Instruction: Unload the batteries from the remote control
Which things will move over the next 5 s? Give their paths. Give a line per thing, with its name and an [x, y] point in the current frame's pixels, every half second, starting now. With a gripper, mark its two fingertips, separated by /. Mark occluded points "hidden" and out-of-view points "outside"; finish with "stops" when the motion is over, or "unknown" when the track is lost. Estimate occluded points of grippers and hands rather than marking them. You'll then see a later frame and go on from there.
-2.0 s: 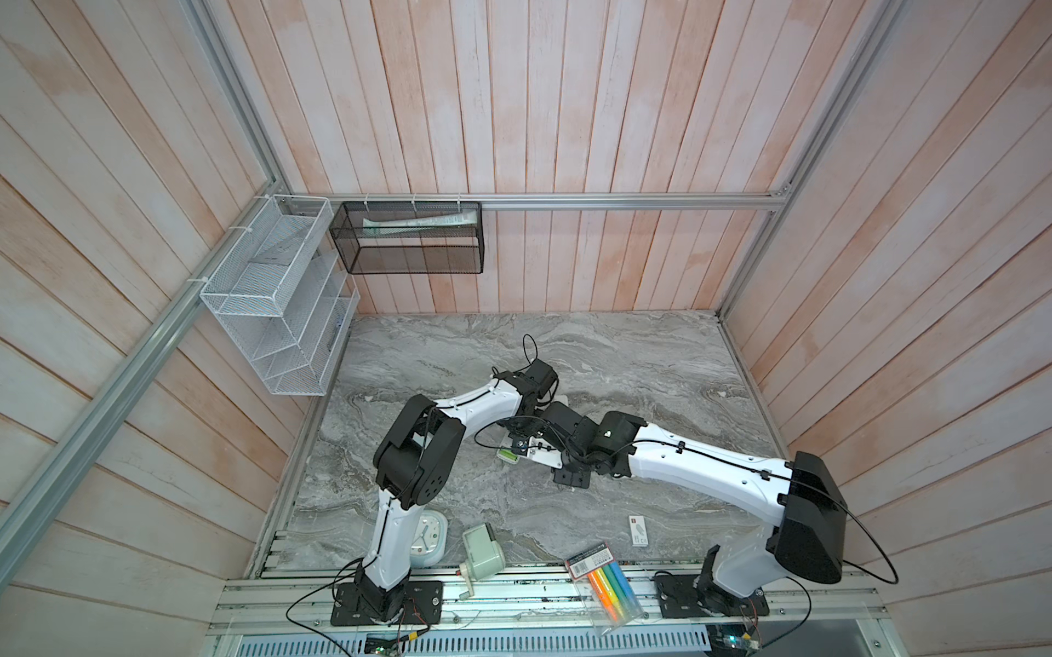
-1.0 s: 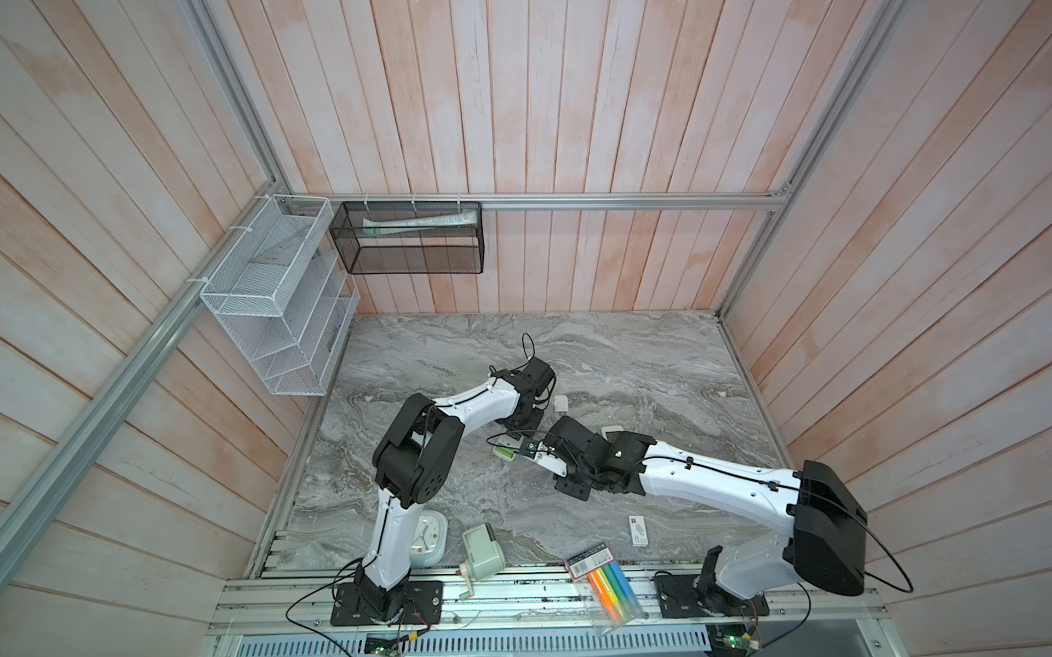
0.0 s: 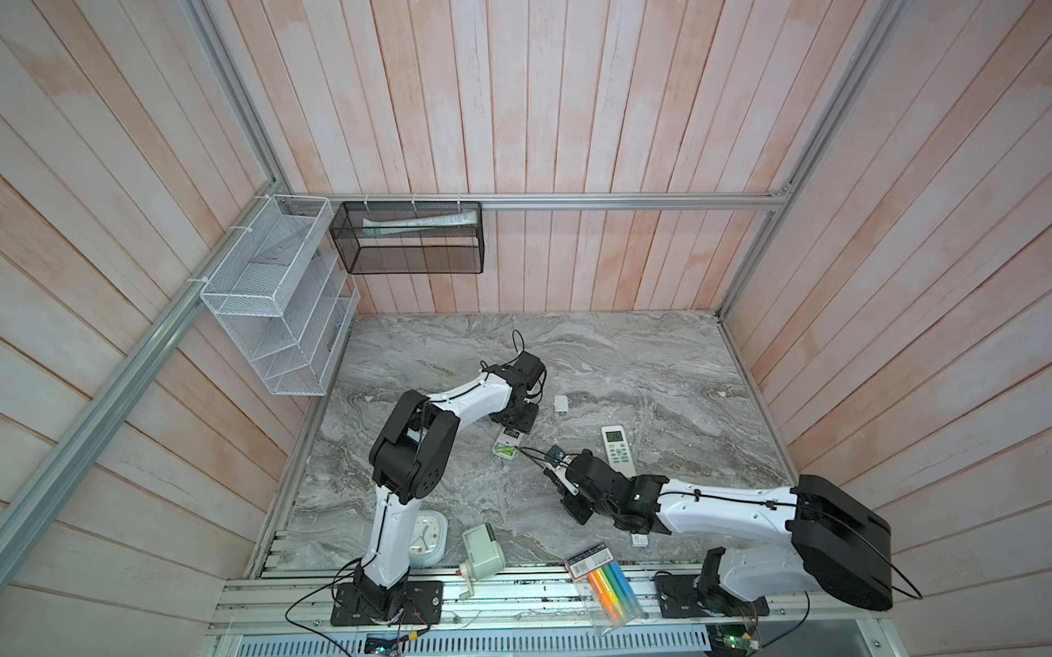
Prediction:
green battery: [503, 453] [506, 453] [510, 452] [515, 447] [521, 438] stops
green battery: [505, 450] [507, 449] [510, 448] [514, 445] [519, 438] stops
left gripper: [528, 430]/[503, 420] [528, 425]/[502, 418] [527, 419]/[500, 415] [520, 421]/[492, 419] [508, 430]/[480, 428] [496, 440]/[468, 438] [496, 443]/[468, 440] [499, 442]/[472, 438] [505, 441]/[481, 433] [508, 446]/[487, 435] [511, 454]/[491, 440]

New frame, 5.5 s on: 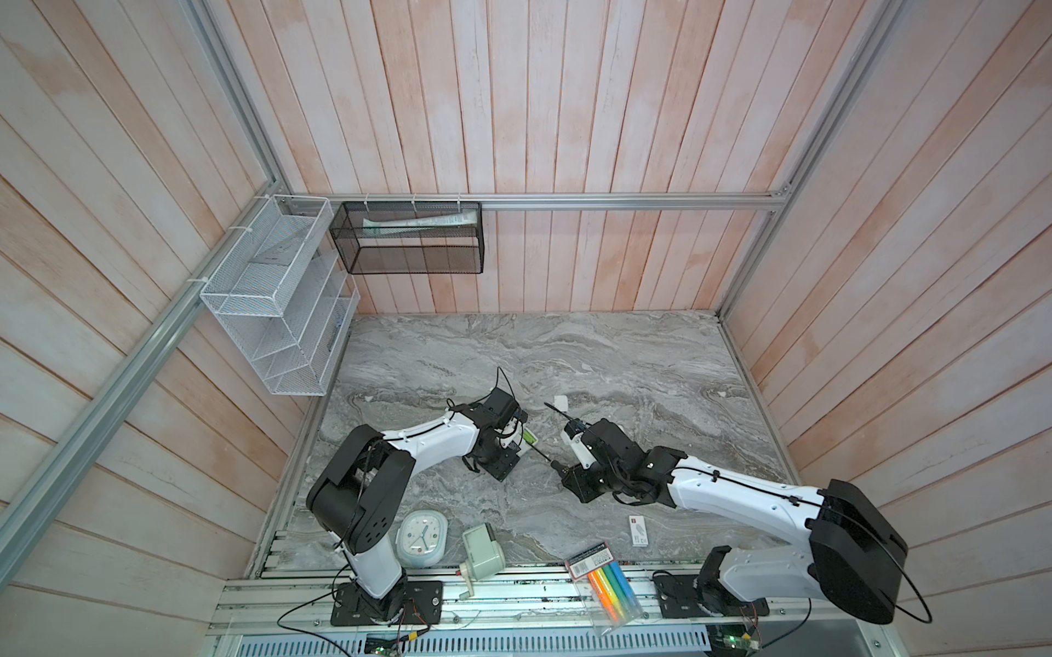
green battery: [528, 435] [528, 435] [528, 435] [528, 434] [536, 403] [539, 385] [536, 386] [526, 397] hidden hidden hidden
black-handled screwdriver: [551, 460] [547, 457] [546, 454] [547, 450] [564, 412] [570, 387] [561, 381] [555, 385] [546, 391] [535, 406] [541, 412]
right gripper: [552, 468]/[559, 462] [547, 463]/[554, 457] [546, 461]/[553, 454] [549, 458]/[556, 452] [564, 420]/[572, 415] [570, 395]/[578, 390] [561, 389]/[569, 383] [556, 392]/[564, 385] [547, 397]/[554, 391] [535, 412]/[541, 404] [541, 418]/[548, 410]

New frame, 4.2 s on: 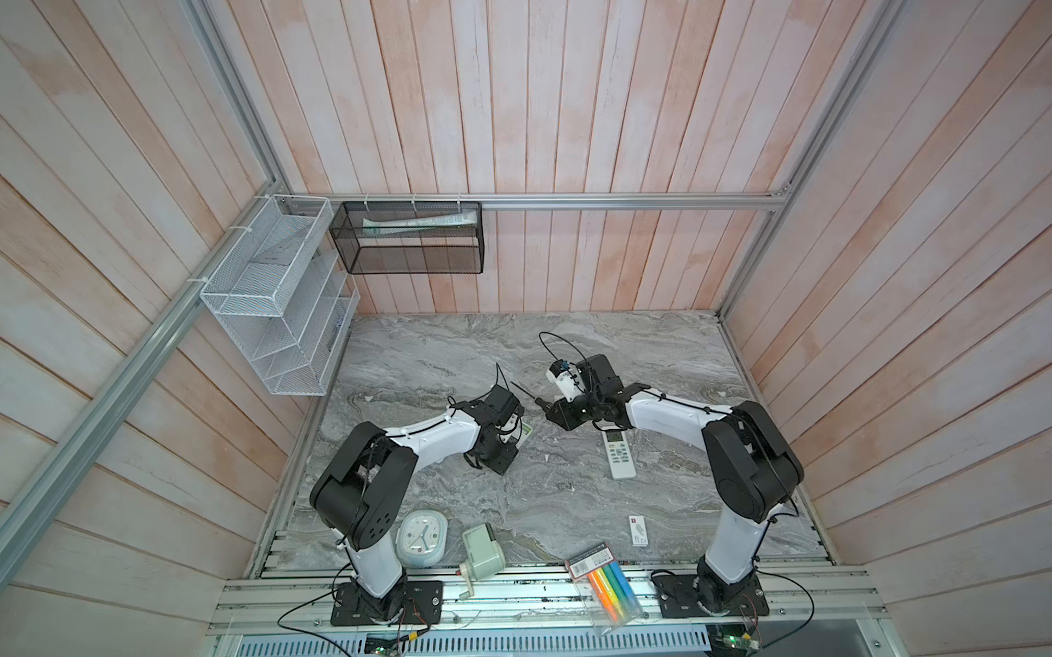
black-handled screwdriver: [534, 397] [536, 412] [545, 411] [554, 433] [559, 452] stops
right gripper: [536, 404]/[542, 397] [534, 417]/[541, 409] [545, 418]/[552, 411] [556, 440]/[563, 433] [561, 459]/[567, 453] [559, 461]/[566, 454] [558, 462]/[564, 455] [553, 465]/[560, 459] stops

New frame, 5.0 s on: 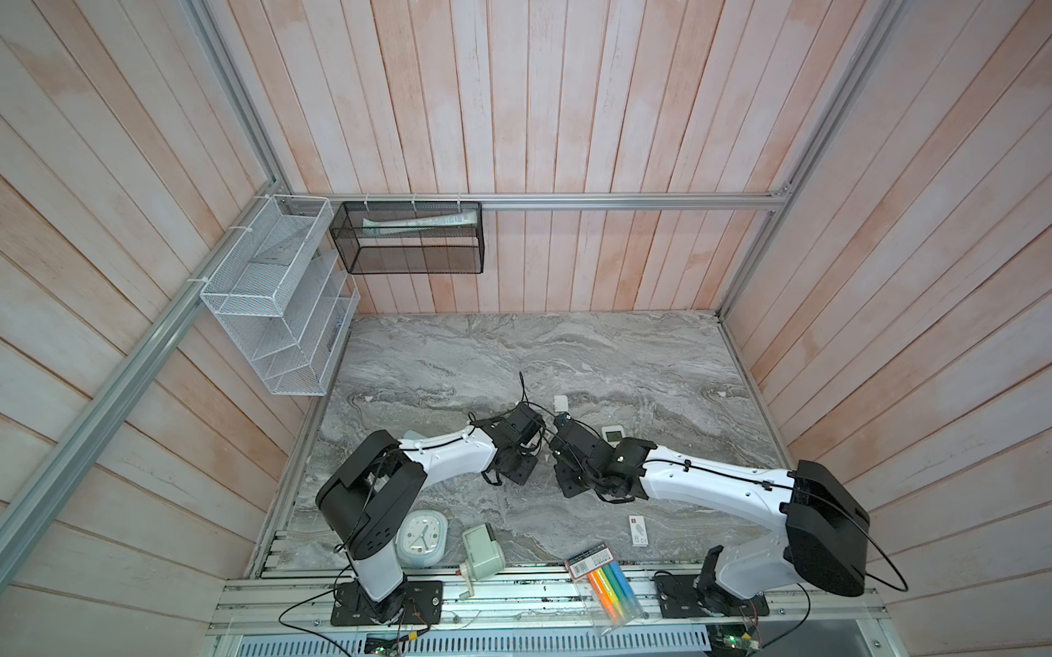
white remote with open battery compartment: [523, 453] [523, 453] [523, 453] [523, 453] [523, 453] [523, 453] [505, 447] [484, 440] [465, 432] stops
green battery: hidden hidden hidden hidden hidden [546, 412] [542, 406] [538, 399] stops
black-handled screwdriver: [554, 457] [559, 452] [555, 456] [557, 454] [561, 449] [566, 444] [567, 429] [566, 410] [571, 392] [614, 393] [624, 392]
left gripper: [531, 465]/[510, 450] [531, 465]/[510, 450] [531, 465]/[510, 450] [531, 465]/[510, 450] [531, 465]/[510, 450] [531, 465]/[510, 450] [515, 459]/[492, 448] [495, 453]/[471, 444] [478, 445]/[452, 440] [484, 442]/[460, 433] [495, 434]/[488, 414]
right gripper: [552, 468]/[561, 463] [557, 463]/[565, 458] [553, 463]/[561, 458] [555, 461]/[563, 456] [560, 455]/[568, 450] [564, 449]/[573, 444] [565, 434]/[573, 429] [564, 415]/[573, 410] [570, 397]/[578, 392] [612, 398]/[621, 395] [620, 395]/[630, 393]

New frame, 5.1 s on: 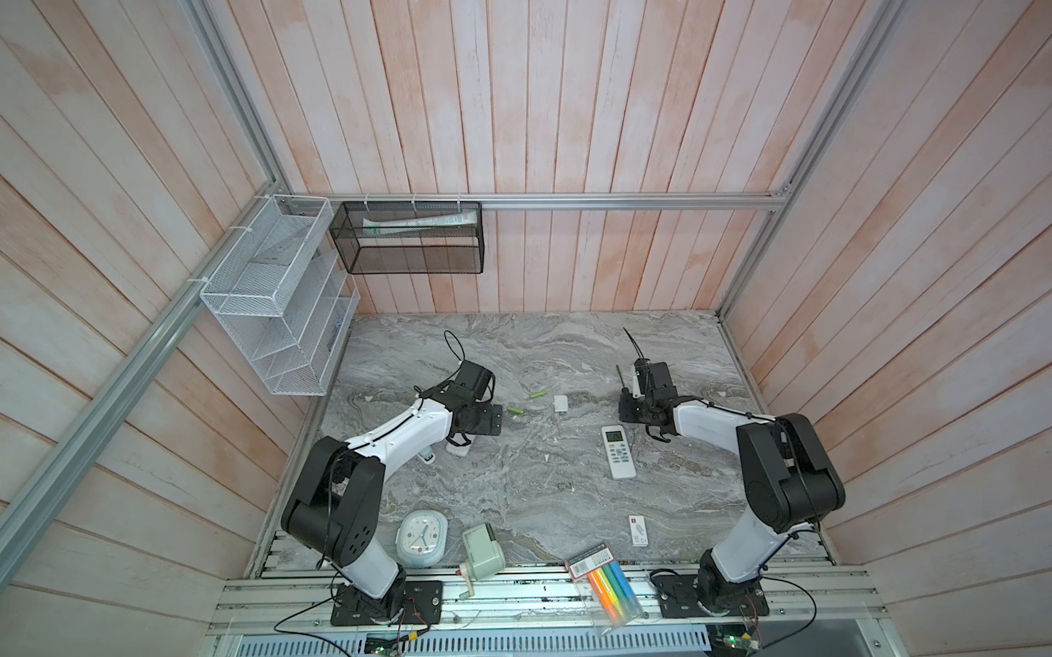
white remote with display and buttons: [618, 452] [618, 452] [618, 452] [618, 452] [618, 451] [610, 447] [588, 435] [564, 420] [556, 420] [549, 416] [549, 412]
left gripper: [498, 432]/[495, 409] [516, 439]/[516, 412] [521, 440]/[523, 414] [521, 439]/[523, 412] [520, 439]/[522, 412] [517, 439]/[521, 413] [521, 437]/[528, 412] [535, 430]/[543, 407] [538, 425]/[545, 406] stops
right gripper: [620, 394]/[630, 393] [618, 401]/[633, 399] [616, 407]/[636, 404] [602, 443]/[630, 439] [604, 450]/[631, 445] [598, 454]/[624, 447] [579, 449]/[603, 439] [556, 437]/[581, 425] [546, 437]/[571, 425] stops

